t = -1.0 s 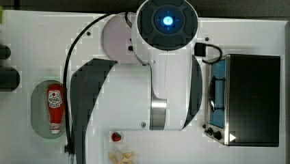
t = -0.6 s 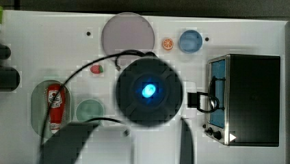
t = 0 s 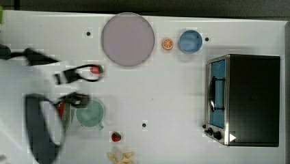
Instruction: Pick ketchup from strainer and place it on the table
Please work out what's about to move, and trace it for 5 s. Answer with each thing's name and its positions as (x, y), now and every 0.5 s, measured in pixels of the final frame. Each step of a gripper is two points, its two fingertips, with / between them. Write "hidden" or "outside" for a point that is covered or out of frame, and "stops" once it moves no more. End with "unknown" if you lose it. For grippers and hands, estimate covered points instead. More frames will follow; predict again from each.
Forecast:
red ketchup bottle: (55, 108) (55, 108) (55, 108) (55, 108) (55, 108) (55, 108) (54, 101) (55, 91) (93, 83) (142, 78) hidden
gripper: (81, 98)/(54, 86) (46, 117)/(21, 115) (49, 108)/(24, 108) (60, 111)/(38, 111) (65, 112)/(45, 111) (63, 108)/(49, 107) (59, 108)/(44, 107) (54, 98)/(37, 94) (93, 85)/(78, 77) (155, 85)/(145, 73) (168, 96)/(158, 82)

